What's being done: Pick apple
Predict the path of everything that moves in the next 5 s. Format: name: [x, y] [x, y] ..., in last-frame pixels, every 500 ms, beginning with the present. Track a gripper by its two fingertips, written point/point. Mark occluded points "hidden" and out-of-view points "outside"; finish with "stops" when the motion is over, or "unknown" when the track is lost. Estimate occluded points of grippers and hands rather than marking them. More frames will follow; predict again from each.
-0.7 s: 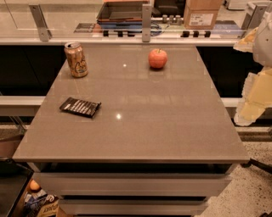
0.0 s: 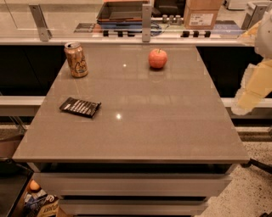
robot gripper with yellow fingers: [238, 111]/[239, 39] [218, 89]/[236, 33] [198, 79]/[220, 42] [181, 73]/[198, 56] [175, 64]/[185, 55] [172, 64]/[182, 55] [168, 64]/[177, 56] [163, 65]/[172, 57] [159, 67]/[167, 58] [155, 64]/[162, 56] [151, 63]/[158, 55]

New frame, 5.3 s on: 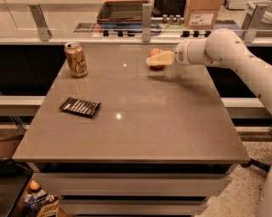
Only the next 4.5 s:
red apple: [158, 58] [158, 58] [158, 58] [157, 58] [157, 58] [156, 58] [159, 54] [162, 48] [165, 42] [165, 38]
robot gripper with yellow fingers: [149, 62]/[156, 54] [146, 62]/[153, 55] [147, 61]/[153, 55] [149, 60]/[153, 56] [148, 60]/[152, 56] [147, 60]/[152, 56] [150, 56]/[155, 51] [154, 50]/[158, 45] [156, 44]/[161, 39] [156, 41]/[161, 36]

